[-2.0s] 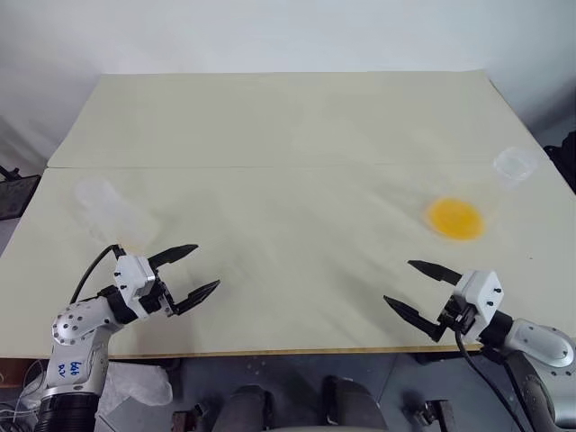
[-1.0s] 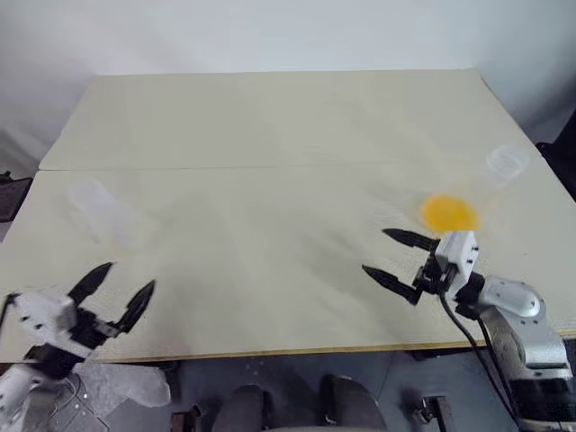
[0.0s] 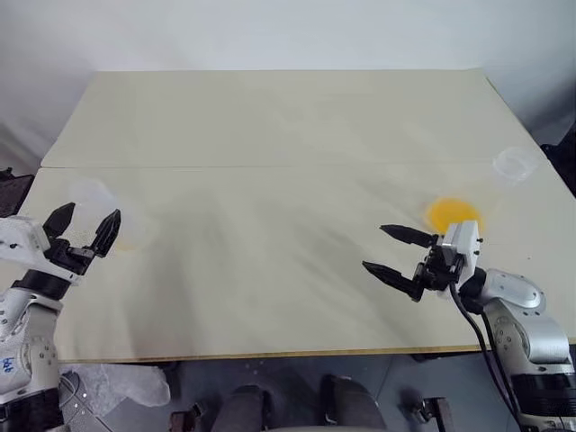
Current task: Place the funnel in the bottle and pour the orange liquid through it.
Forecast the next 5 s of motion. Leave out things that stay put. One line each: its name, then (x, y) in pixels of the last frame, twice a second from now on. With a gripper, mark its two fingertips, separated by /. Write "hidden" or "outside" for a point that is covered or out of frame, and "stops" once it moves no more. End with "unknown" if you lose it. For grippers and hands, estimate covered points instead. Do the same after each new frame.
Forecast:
empty translucent plastic flask: (117, 216) (124, 214) (205, 196) (327, 212) (369, 247) (375, 251) (377, 248) (373, 244) (377, 240) stops
left gripper: (74, 203)/(119, 210) (93, 193)/(123, 197) (198, 170)/(216, 186) (333, 183)/(340, 210) (379, 221)/(380, 253) (391, 226)/(390, 257) (392, 223)/(393, 262) (386, 217)/(389, 261) (379, 202)/(385, 243) (338, 181)/(345, 221) (250, 138)/(268, 175)
right gripper: (380, 227)/(362, 262) (384, 229)/(366, 264) (400, 231)/(379, 266) (428, 241)/(401, 279) (454, 253)/(420, 288) (459, 255)/(422, 289) (461, 254)/(423, 288) (461, 251)/(423, 286) (472, 254)/(433, 288) (475, 249)/(436, 285) (449, 255)/(423, 302)

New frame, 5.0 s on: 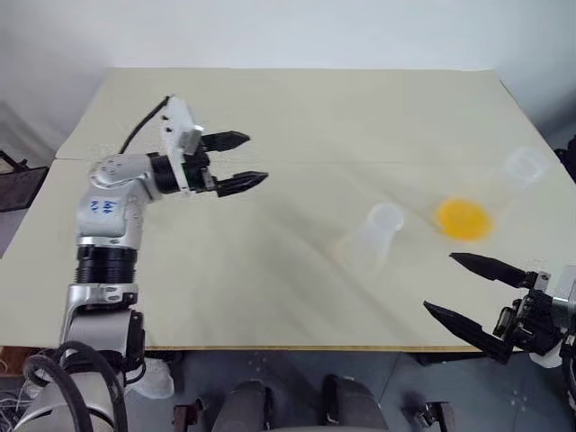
clear plastic funnel: (112, 220) (112, 220) (112, 220) (125, 221) (133, 221) (162, 201) (231, 155) (335, 162) (367, 175) (380, 184) (377, 190)
left gripper: (250, 138)/(268, 175) (113, 202)/(147, 226) (57, 243)/(100, 253) (111, 225)/(146, 235) (131, 217)/(163, 222) (159, 203)/(164, 204) (232, 158)/(235, 161) (325, 162)/(326, 166) (356, 175)/(356, 181) (371, 182)/(370, 187) (375, 183)/(366, 201)
right gripper: (449, 255)/(423, 302) (426, 256)/(411, 304) (418, 247)/(407, 295) (422, 235)/(409, 286) (432, 233)/(418, 285) (437, 229)/(425, 282) (429, 251)/(418, 303) (437, 269)/(414, 308) (457, 256)/(424, 290) (462, 258)/(423, 292) (465, 264)/(425, 296)

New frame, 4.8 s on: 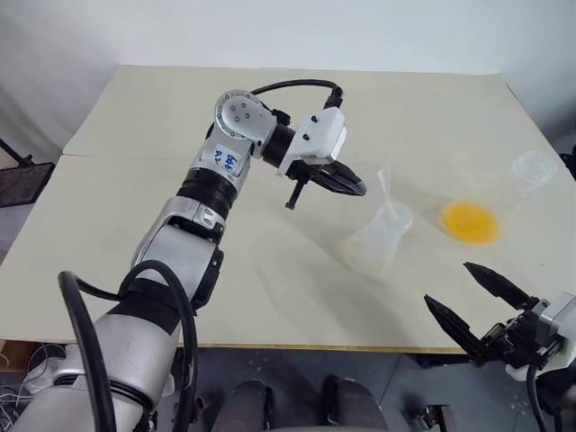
clear plastic funnel: (375, 189) (380, 192) (354, 188) (318, 177) (305, 167) (303, 161) (301, 155) (307, 178) (317, 184) stops
left gripper: (365, 188)/(364, 193) (390, 177)/(370, 211) (403, 170)/(374, 220) (381, 150)/(361, 203) (344, 140)/(338, 187) (308, 143)/(316, 180) (273, 146)/(293, 174) (277, 155)/(300, 181) (294, 163)/(317, 188) (309, 165)/(331, 191) (316, 172)/(332, 190)
right gripper: (464, 263)/(425, 295) (466, 265)/(425, 296) (467, 265)/(426, 296) (468, 264)/(426, 296) (469, 265)/(428, 296) (469, 266)/(429, 299) (470, 267)/(431, 301) (472, 271)/(430, 303) (471, 273)/(428, 304) (472, 276)/(428, 305) (475, 276)/(430, 305)

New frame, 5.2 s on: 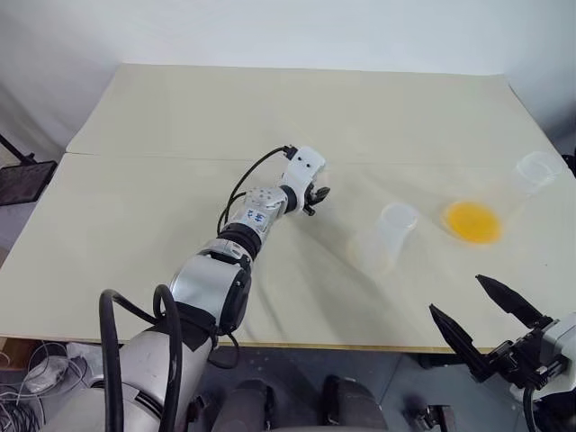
clear plastic funnel: (319, 183) (317, 177) (321, 162) (305, 167) (285, 202) (286, 242) (281, 245) (280, 234) (285, 219) (321, 206) (337, 207)
left gripper: (317, 176)/(330, 189) (316, 175)/(320, 178) (319, 162)/(321, 165) (296, 165)/(298, 168) (275, 195)/(277, 199) (279, 235)/(282, 243) (275, 229)/(286, 263) (274, 219)/(283, 256) (263, 223)/(271, 259) (284, 211)/(293, 245) (312, 200)/(318, 235)
right gripper: (476, 275)/(430, 304) (477, 275)/(430, 304) (475, 267)/(431, 300) (476, 259)/(434, 294) (475, 251)/(437, 288) (473, 251)/(436, 287) (471, 252)/(434, 288) (468, 247)/(433, 285) (470, 255)/(435, 292) (471, 249)/(434, 286) (472, 255)/(436, 290)

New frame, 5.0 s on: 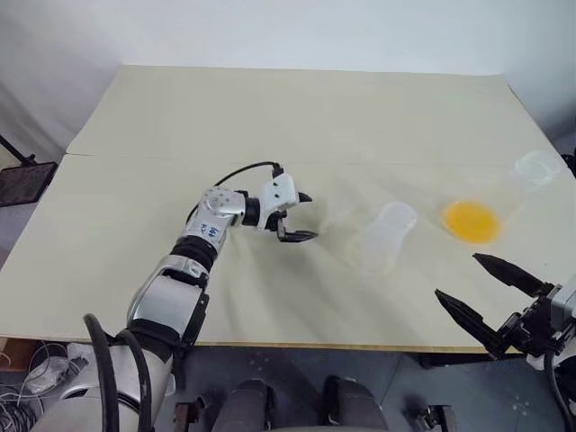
clear plastic funnel: (337, 207) (322, 204) (304, 205) (298, 209) (298, 199) (337, 186) (383, 184) (391, 193) (383, 196) (387, 195) (388, 195)
left gripper: (312, 200)/(318, 235) (301, 186)/(311, 220) (290, 186)/(298, 220) (296, 205)/(299, 219) (294, 202)/(295, 205) (330, 188)/(330, 193) (371, 185)/(369, 190) (377, 196)/(375, 201) (370, 201)/(368, 207) (374, 200)/(371, 205) (375, 199)/(372, 205)
right gripper: (472, 255)/(436, 290) (481, 263)/(441, 298) (484, 264)/(443, 298) (486, 268)/(444, 301) (487, 262)/(444, 297) (492, 258)/(447, 293) (496, 252)/(451, 289) (495, 257)/(449, 292) (493, 261)/(445, 295) (492, 258)/(444, 293) (492, 252)/(444, 287)

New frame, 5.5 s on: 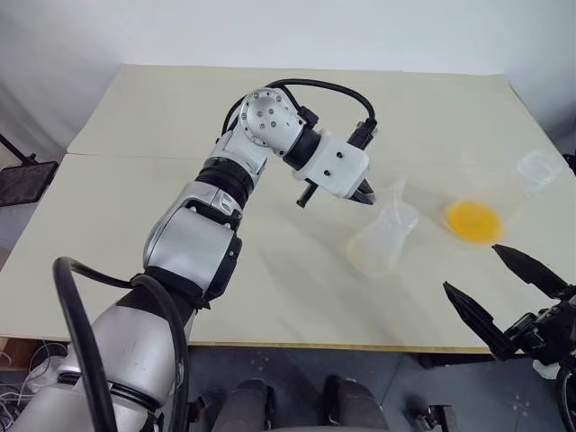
clear plastic funnel: (389, 195) (395, 199) (407, 212) (407, 212) (404, 212) (401, 212) stops
flask with orange liquid: (492, 200) (492, 200) (492, 200) (492, 200) (492, 200) (492, 200) (492, 200) (492, 200) (492, 196) (492, 192) (492, 188)
left gripper: (375, 199)/(373, 204) (382, 203)/(379, 209) (415, 186)/(368, 228) (401, 107)/(380, 175) (365, 163)/(354, 219) (329, 220)/(328, 263) (319, 219)/(322, 264) (308, 221)/(314, 266) (309, 220)/(315, 264) (312, 219)/(318, 263) (316, 217)/(320, 261)
right gripper: (492, 246)/(444, 282) (491, 239)/(442, 276) (494, 239)/(445, 278) (531, 246)/(478, 281) (554, 251)/(505, 279) (574, 257)/(532, 278) (569, 224)/(520, 232) (561, 196)/(512, 193) (548, 179)/(501, 180) (533, 161)/(489, 167) (519, 144)/(477, 154)

